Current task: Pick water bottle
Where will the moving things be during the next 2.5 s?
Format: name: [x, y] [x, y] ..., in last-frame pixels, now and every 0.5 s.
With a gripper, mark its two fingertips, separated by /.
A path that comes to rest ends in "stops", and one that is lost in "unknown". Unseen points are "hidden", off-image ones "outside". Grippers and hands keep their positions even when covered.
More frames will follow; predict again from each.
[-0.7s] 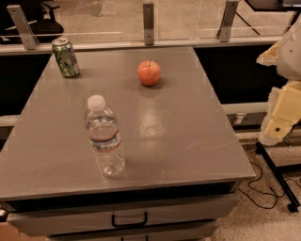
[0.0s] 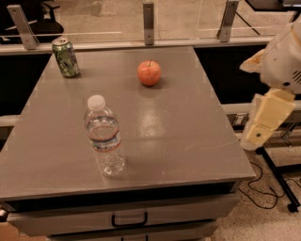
robot gripper: [245, 145]/[241, 67] [185, 152]/[183, 80] [145, 158]/[145, 88] [121, 164]/[122, 95] [102, 161]/[107, 103] [87, 149]/[97, 111]

